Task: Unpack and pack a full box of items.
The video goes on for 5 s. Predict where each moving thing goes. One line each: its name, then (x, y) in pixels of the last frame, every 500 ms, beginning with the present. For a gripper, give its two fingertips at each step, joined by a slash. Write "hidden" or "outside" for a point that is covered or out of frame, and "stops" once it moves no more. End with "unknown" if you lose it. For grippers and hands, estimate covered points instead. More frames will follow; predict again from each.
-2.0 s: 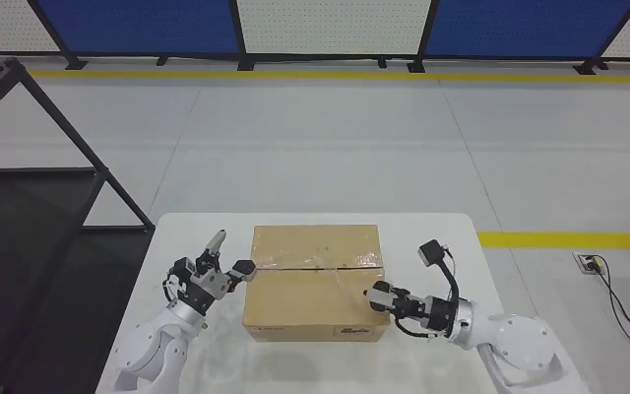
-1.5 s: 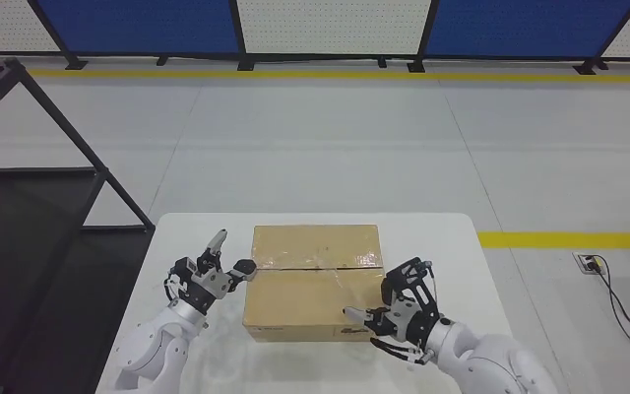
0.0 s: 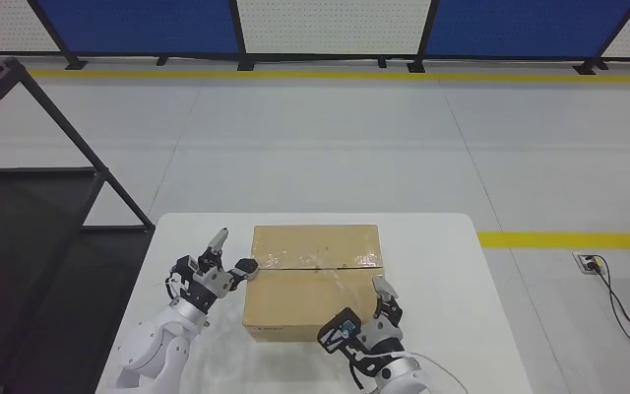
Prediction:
clear tape strip: (314, 265) (314, 265) (314, 265) (311, 264) (306, 267) (304, 266) (292, 268) (286, 271) (282, 271) stops
robot's left gripper: (254, 265)/(222, 228) (254, 265)/(222, 228) (254, 265)/(222, 228) (255, 266)/(222, 230) (255, 267)/(223, 231) (255, 267)/(221, 231) (255, 268)/(223, 231) (257, 265)/(229, 227) (260, 265)/(234, 226) (257, 254)/(237, 225) (264, 261)/(244, 225)
robot's right gripper: (333, 319)/(383, 276) (333, 309)/(379, 272) (347, 291)/(354, 285) (343, 291)/(344, 290) (333, 291)/(333, 290) (329, 292)/(330, 291) (310, 283)/(310, 283) (296, 273)/(296, 272) (283, 271)/(284, 270) stops

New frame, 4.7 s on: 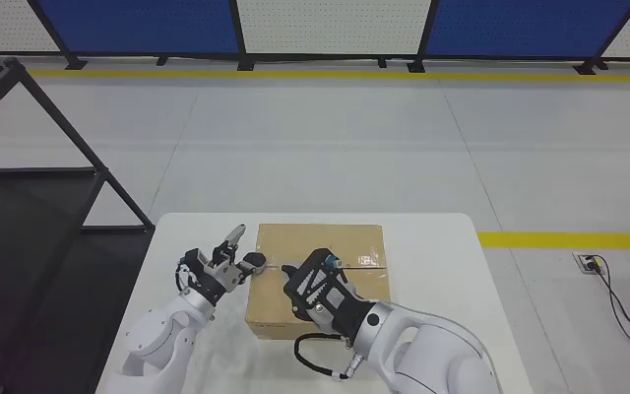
clear tape strip: (280, 271) (277, 270) (275, 270) (275, 268) (276, 265) (283, 259) (288, 255) (292, 251) (289, 251) (281, 248) (265, 248)
robot's left gripper: (261, 260)/(239, 224) (264, 261)/(244, 225) (263, 263)/(242, 227) (261, 264)/(240, 229) (261, 264)/(239, 229) (261, 265)/(241, 230) (262, 265)/(241, 231) (262, 265)/(240, 230) (253, 262)/(227, 229) (233, 262)/(198, 232) (226, 267)/(190, 238)
robot's right gripper: (279, 271)/(280, 271) (278, 273)/(279, 272) (267, 259)/(268, 258) (267, 257)/(267, 257) (276, 254)/(276, 254) (292, 239)/(292, 239) (315, 230)/(315, 230) (320, 219)/(321, 219) (318, 221)/(318, 221) (309, 216)/(309, 217) (276, 217)/(277, 217)

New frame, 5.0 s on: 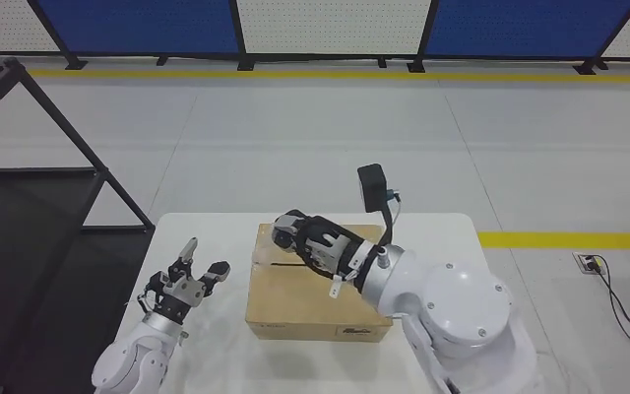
brown cardboard box: (319, 282) (319, 282) (319, 282) (320, 286) (320, 286) (320, 286) (322, 289) (326, 294) stops
clear tape strip: (265, 248) (254, 254) (251, 262) (251, 268) (258, 263) (263, 259) (260, 276) (249, 304) (245, 313) (218, 329) (193, 345)
robot's left gripper: (226, 267)/(190, 238) (225, 270)/(188, 241) (230, 273)/(194, 244) (236, 274)/(201, 245) (232, 265)/(191, 239) (237, 264)/(194, 238) (237, 264)/(195, 238) (235, 267)/(193, 241) (229, 275)/(188, 248) (227, 272)/(185, 246) (223, 273)/(179, 247)
robot's right gripper: (276, 217)/(277, 217) (255, 228)/(255, 228) (254, 238)/(254, 239) (254, 245)/(255, 245) (266, 240)/(266, 240) (277, 225)/(277, 225) (269, 250)/(269, 251) (248, 286)/(248, 286) (245, 288)/(246, 289) (174, 340)/(175, 340) (110, 374)/(111, 374)

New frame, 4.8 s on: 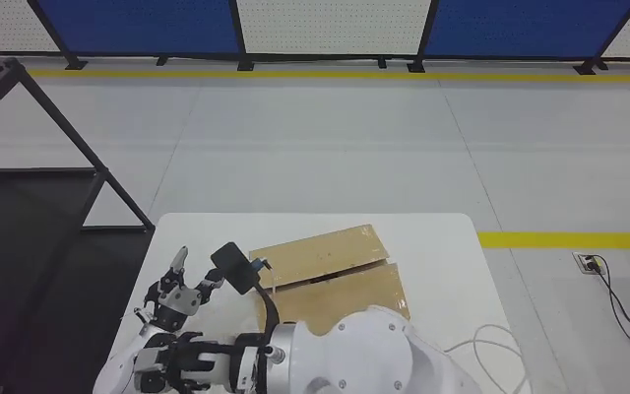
clear tape strip: (198, 341) (186, 351) (176, 358) (171, 351) (174, 343) (177, 341) (175, 339) (175, 338) (184, 331) (190, 319) (222, 306)
robot's left gripper: (223, 272)/(180, 247) (221, 273)/(177, 248) (221, 273)/(177, 248) (224, 274)/(180, 249) (228, 276)/(178, 249) (232, 278)/(173, 251) (224, 314)/(167, 279) (226, 329)/(169, 291) stops
robot's right gripper: (134, 357)/(134, 357) (88, 386)/(89, 386) (70, 392)/(71, 392) (72, 362)/(73, 362) (98, 337)/(99, 337) (107, 335)/(107, 335) (104, 334)/(105, 334) (102, 332)/(103, 332) (123, 318)/(124, 318) (138, 292)/(138, 292) (198, 267)/(198, 268)

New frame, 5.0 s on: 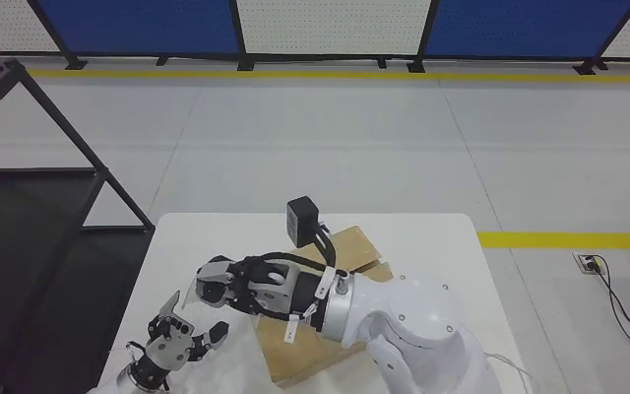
clear tape strip: (222, 306) (245, 299) (259, 294) (268, 291) (281, 288) (291, 289) (297, 293) (303, 294) (310, 290) (317, 286) (322, 285)
robot's left gripper: (230, 330)/(174, 290) (234, 330)/(177, 290) (232, 325)/(171, 289) (237, 326)/(175, 291) (251, 320)/(198, 286) (258, 313)/(213, 281) (260, 312)/(219, 279) (262, 311)/(223, 277) (266, 316)/(230, 282) (267, 317)/(235, 283) (268, 318)/(237, 285)
robot's right gripper: (198, 267)/(198, 268) (236, 251)/(236, 252) (254, 251)/(254, 251) (274, 242)/(274, 243) (304, 232)/(304, 233) (320, 232)/(320, 232) (332, 236)/(332, 236) (334, 238)/(333, 239) (346, 231)/(346, 232) (358, 229)/(358, 230) (371, 234)/(371, 234)

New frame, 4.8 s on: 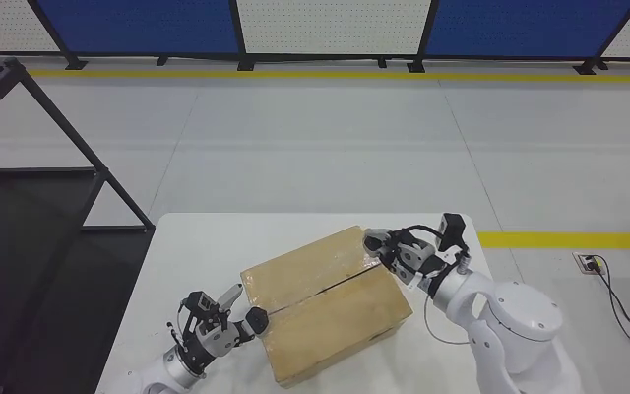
robot's left gripper: (269, 318)/(236, 284) (270, 319)/(240, 285) (271, 319)/(241, 283) (273, 318)/(244, 282) (274, 317)/(246, 281) stops
robot's right gripper: (368, 228)/(368, 228) (379, 238)/(379, 238) (381, 245)/(381, 245) (384, 248)/(384, 248) (383, 249)/(383, 249) (382, 250)/(382, 251) (385, 240)/(385, 263) (392, 232)/(390, 260) (402, 214)/(395, 270) (411, 204)/(399, 258) (438, 192)/(413, 243)

